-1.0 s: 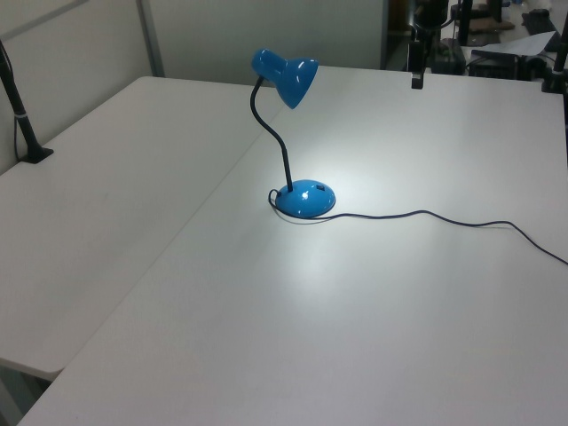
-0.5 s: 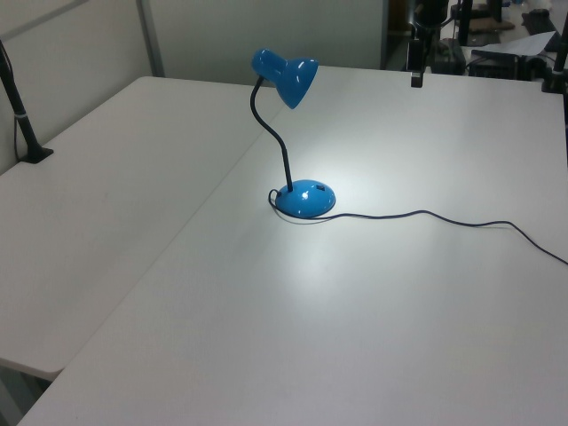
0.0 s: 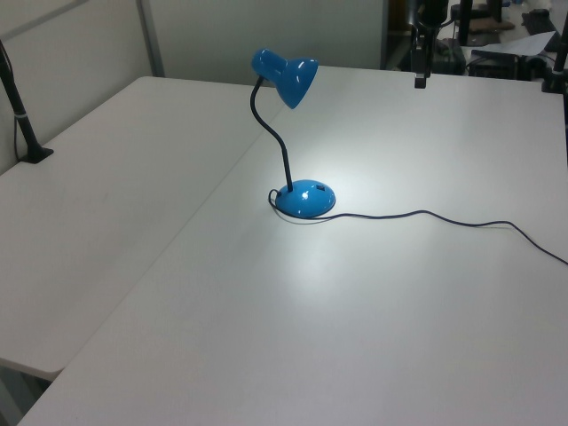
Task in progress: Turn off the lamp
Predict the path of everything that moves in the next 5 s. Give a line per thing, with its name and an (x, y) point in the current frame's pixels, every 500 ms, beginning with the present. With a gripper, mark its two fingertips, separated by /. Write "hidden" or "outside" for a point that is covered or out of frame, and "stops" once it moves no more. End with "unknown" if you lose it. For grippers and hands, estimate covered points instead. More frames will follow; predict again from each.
gripper: (425, 76)/(420, 87) (421, 86)/(421, 86) (385, 124)/(385, 124) (342, 169)/(342, 169) (323, 181)/(323, 181) (321, 184)/(321, 184) (321, 184)/(321, 184) (324, 185)/(324, 186) (329, 174)/(329, 175) (331, 187)/(331, 187) (331, 192)/(331, 193)

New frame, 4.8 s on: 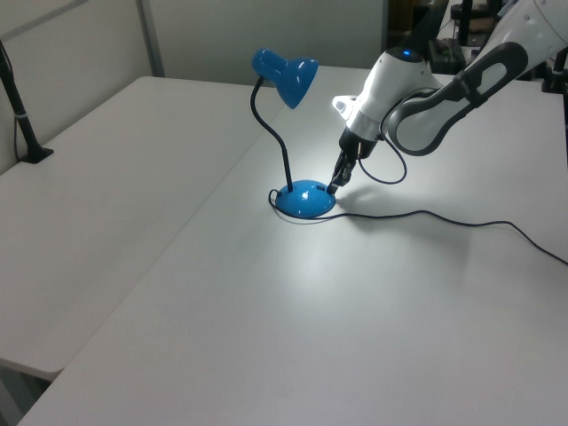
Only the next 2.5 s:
gripper: (331, 192)/(331, 192) (328, 188)/(328, 188) (324, 187)/(324, 187) (324, 189)/(324, 189) (366, 179)/(366, 180) (415, 91)/(411, 103)

